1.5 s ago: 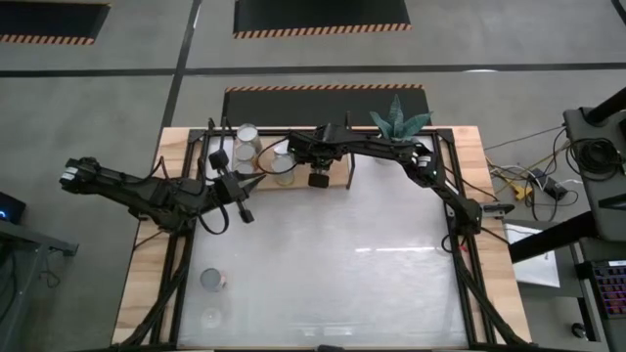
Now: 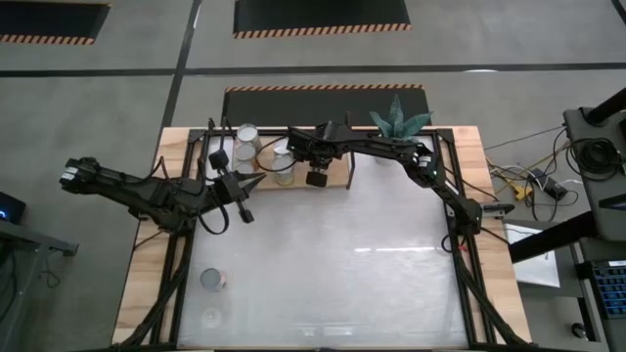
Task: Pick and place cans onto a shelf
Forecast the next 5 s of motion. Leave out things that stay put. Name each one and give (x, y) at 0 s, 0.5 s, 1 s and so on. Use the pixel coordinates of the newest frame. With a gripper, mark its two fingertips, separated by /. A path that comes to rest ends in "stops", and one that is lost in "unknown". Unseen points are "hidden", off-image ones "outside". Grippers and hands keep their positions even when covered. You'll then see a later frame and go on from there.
small can with pinkish label: (213, 281) (213, 281) (213, 281) (213, 281) (213, 281) (213, 281) hidden (236, 286) hidden hidden hidden
robot's left gripper: (266, 173)/(266, 173) (266, 173)/(266, 173) (266, 173)/(266, 173) (265, 175)/(265, 175) (271, 191)/(271, 191) (246, 250)/(246, 250) (209, 284)/(209, 284) (215, 280)/(215, 280) (270, 262)/(270, 262) (271, 261)/(271, 262) (266, 250)/(267, 264)
robot's right gripper: (318, 160)/(318, 159) (320, 161)/(320, 161) (317, 156)/(317, 156) (308, 195)/(308, 195) (323, 215)/(323, 215) (334, 205)/(334, 205) (340, 206)/(340, 206) stops

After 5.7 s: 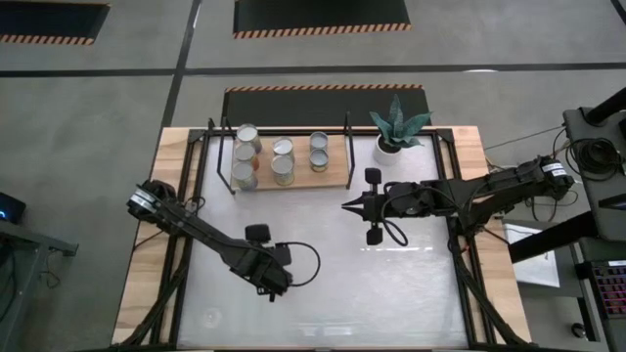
small can with pinkish label: hidden hidden hidden hidden (300, 237) (319, 207) hidden hidden hidden hidden hidden
robot's left gripper: (268, 243)/(273, 270) (266, 243)/(271, 268) (267, 248)/(271, 272) (271, 252)/(273, 270) (297, 225)/(299, 245) (317, 195)/(318, 215) (319, 179)/(321, 197) (320, 169)/(322, 187) (319, 161)/(321, 179) stops
robot's right gripper: (342, 206)/(342, 206) (342, 206)/(342, 206) (342, 206)/(342, 206) (342, 207)/(342, 207) (354, 204)/(354, 204) (364, 201)/(364, 201) stops

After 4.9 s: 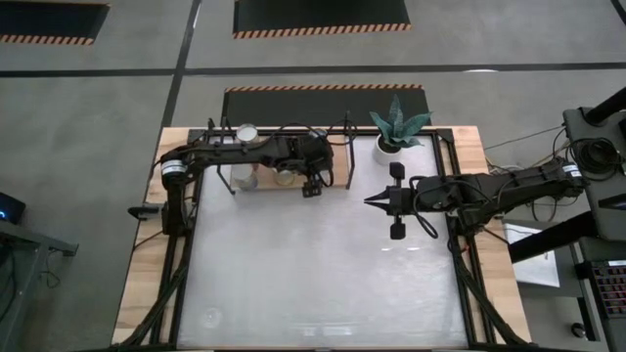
robot's left gripper: (318, 160)/(320, 180) (324, 153)/(327, 172) (322, 165)/(323, 167) (320, 170)/(320, 170) (315, 173)/(315, 173) (317, 172)/(317, 172) (324, 183)/(324, 183) (293, 184)/(293, 184) (264, 189)/(264, 189) (248, 194)/(248, 194) (245, 197)/(245, 197)
robot's right gripper: (364, 201)/(364, 201) (364, 201)/(364, 201) (364, 201)/(364, 201) (364, 201)/(364, 201) (364, 201)/(364, 201) (364, 201)/(364, 201) (364, 202)/(364, 201) (355, 196)/(355, 195) (344, 201)/(344, 201) (363, 198)/(363, 197) (390, 200)/(390, 200)

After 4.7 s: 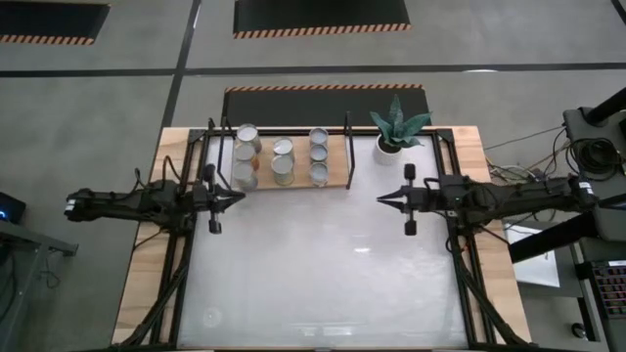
robot's right gripper: (375, 199)/(375, 199) (397, 200)/(397, 200) (393, 210)/(393, 210) (393, 205)/(393, 205) stops

